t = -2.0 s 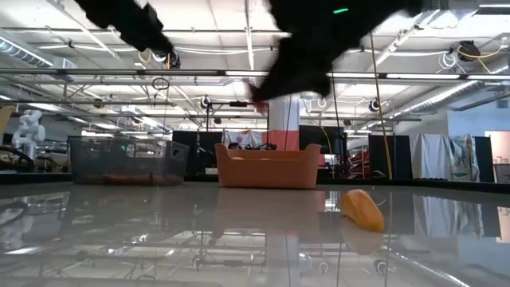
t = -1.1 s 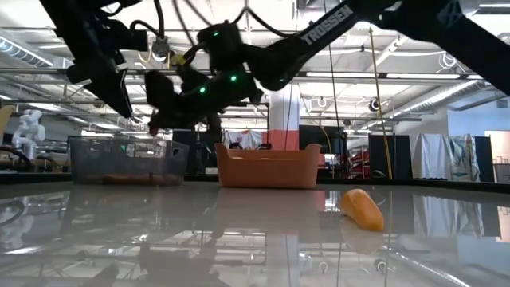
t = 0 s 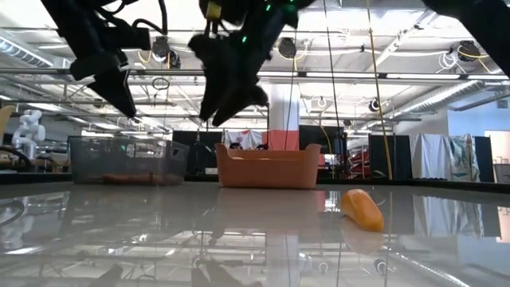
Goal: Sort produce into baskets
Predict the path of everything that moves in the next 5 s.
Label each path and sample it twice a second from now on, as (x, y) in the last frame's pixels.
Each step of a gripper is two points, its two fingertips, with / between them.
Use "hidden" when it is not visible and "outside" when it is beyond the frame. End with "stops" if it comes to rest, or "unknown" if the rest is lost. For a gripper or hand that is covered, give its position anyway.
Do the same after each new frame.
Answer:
orange toy produce slice: (362, 210) (362, 210) (362, 210) (362, 210) (347, 206) (321, 200) (296, 194) (175, 162) (135, 87) (157, 125) hidden
robot's left gripper: (135, 114)/(134, 117) (150, 109)/(150, 109) (156, 108)/(157, 107) (156, 125)/(155, 126) (166, 127)/(163, 129) (166, 122)/(160, 124) (165, 58)/(156, 52) outside outside (139, 10)/outside (138, 12)/(129, 2)
robot's right gripper: (201, 119)/(211, 124) (237, 72)/(251, 92) outside/(319, 25) (368, 79)/(308, 63) (385, 116)/(315, 112) (369, 198)/(313, 188) (351, 196)/(348, 195) (184, 156)/(183, 156) (135, 82)/(135, 81) (154, 119)/(157, 118) (154, 104)/(164, 106)

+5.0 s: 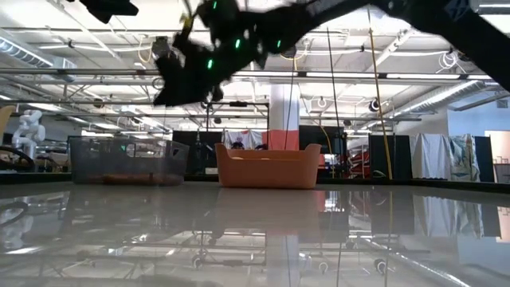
robot's left gripper: (138, 12)/(129, 2) (148, 5)/outside (161, 8)/outside (165, 2)/outside (154, 27)/(154, 20) (151, 62)/(151, 54) (144, 98)/(145, 90) (139, 114)/(141, 108) stops
robot's right gripper: (154, 104)/(164, 106) (222, 60)/(227, 66) outside (359, 10)/(358, 14) (375, 59)/(374, 62) (378, 100)/(376, 104) (388, 116)/(386, 118) (390, 110)/(388, 112) stops

